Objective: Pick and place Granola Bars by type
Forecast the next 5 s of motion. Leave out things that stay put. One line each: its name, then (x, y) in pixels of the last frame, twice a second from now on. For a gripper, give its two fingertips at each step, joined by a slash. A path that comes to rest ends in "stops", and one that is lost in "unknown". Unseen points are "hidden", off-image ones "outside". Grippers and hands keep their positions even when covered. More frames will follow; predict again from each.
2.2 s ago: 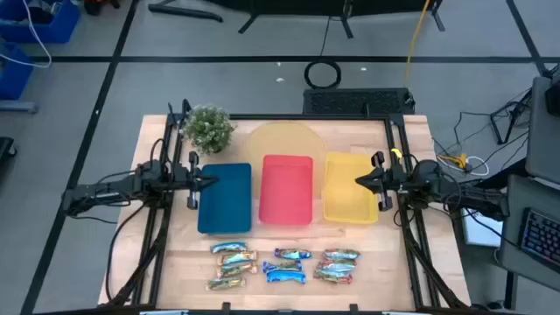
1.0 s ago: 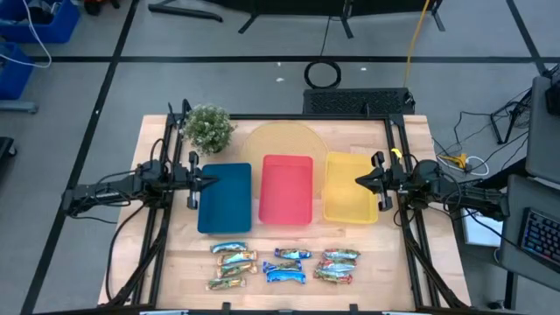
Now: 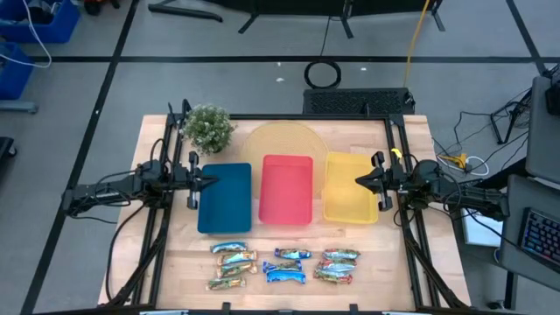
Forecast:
robot's left gripper: (220, 179)/(220, 180) (220, 179)/(220, 180) (220, 179)/(220, 180) (220, 179)/(220, 180) (220, 179)/(220, 180) (220, 179)/(220, 180) (222, 189)/(222, 190) (218, 232)/(218, 233) (210, 263)/(211, 275) (221, 277)/(221, 294) (222, 274)/(223, 290)

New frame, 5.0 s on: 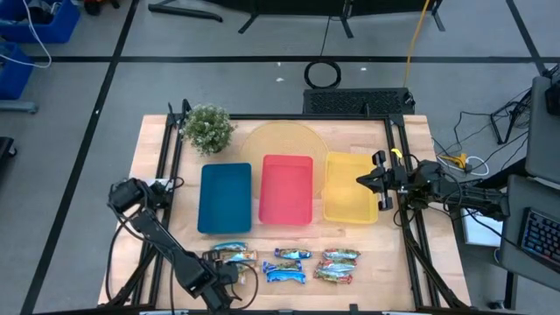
green-brown granola bar: (226, 283) (226, 283) (227, 283) (228, 267) (227, 232) (223, 201) (230, 207) (232, 214) stops
robot's left gripper: (222, 274)/(223, 290) (223, 276)/(224, 291) (224, 287)/(224, 289) (233, 289)/(233, 290) (220, 225)/(221, 226) (220, 204)/(220, 205) (227, 210)/(227, 211) (232, 204)/(232, 217) (214, 176)/(215, 179) (218, 187)/(218, 187) (221, 188)/(221, 188)

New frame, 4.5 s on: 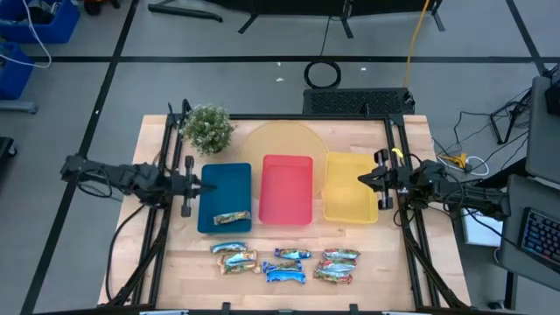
red-ended granola bar: (333, 277) (333, 277) (333, 277) (333, 277) (333, 277) (333, 277) (333, 277) (333, 277) (332, 276) (323, 270) hidden
robot's right gripper: (356, 179)/(356, 179) (349, 182)/(349, 182) (350, 169)/(350, 169) (330, 207)/(330, 207) (318, 262)/(318, 262) (328, 281)/(328, 273) (339, 287)/(340, 273) (344, 285)/(346, 274) (339, 280)/(339, 276) (326, 272)/(326, 270) (346, 218)/(346, 216)

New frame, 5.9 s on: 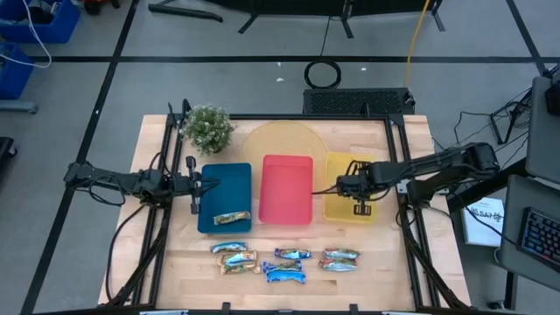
robot's left gripper: (221, 180)/(221, 183) (221, 180)/(221, 183) (221, 180)/(221, 183) (221, 180)/(221, 183) (221, 181)/(221, 183) (221, 180)/(221, 183) (234, 188)/(235, 191) (249, 247)/(249, 250) (248, 266)/(247, 283) (248, 262)/(247, 277) (245, 273)/(245, 277)

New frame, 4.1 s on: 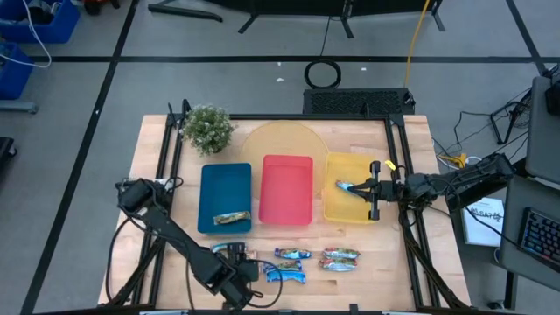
green-brown granola bar: hidden hidden hidden (217, 242) (215, 216) (217, 195) (227, 198) (232, 207) stops
robot's left gripper: (247, 265)/(247, 282) (248, 263)/(248, 276) (242, 275)/(242, 278) (233, 255)/(232, 257) (231, 212)/(231, 214) (231, 187)/(231, 189) (239, 198)/(240, 200) (245, 192)/(244, 204) (228, 198)/(228, 199) (222, 210)/(222, 210) (224, 207)/(223, 210)

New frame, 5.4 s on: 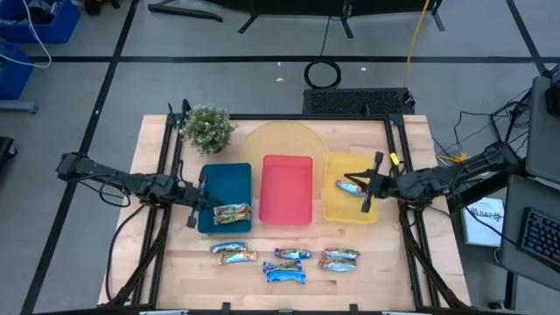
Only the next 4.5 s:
red-ended granola bar: (338, 264) (338, 264) (338, 264) (338, 264) (337, 266) (337, 270) (338, 259) (347, 230) (353, 213) hidden
robot's right gripper: (344, 174)/(344, 174) (332, 214)/(332, 214) (343, 261)/(343, 259) (343, 271)/(344, 258) (343, 274)/(343, 263) (340, 277)/(340, 272) (336, 270)/(335, 267) (349, 228)/(348, 225) (348, 196)/(348, 194) (351, 197)/(351, 195)

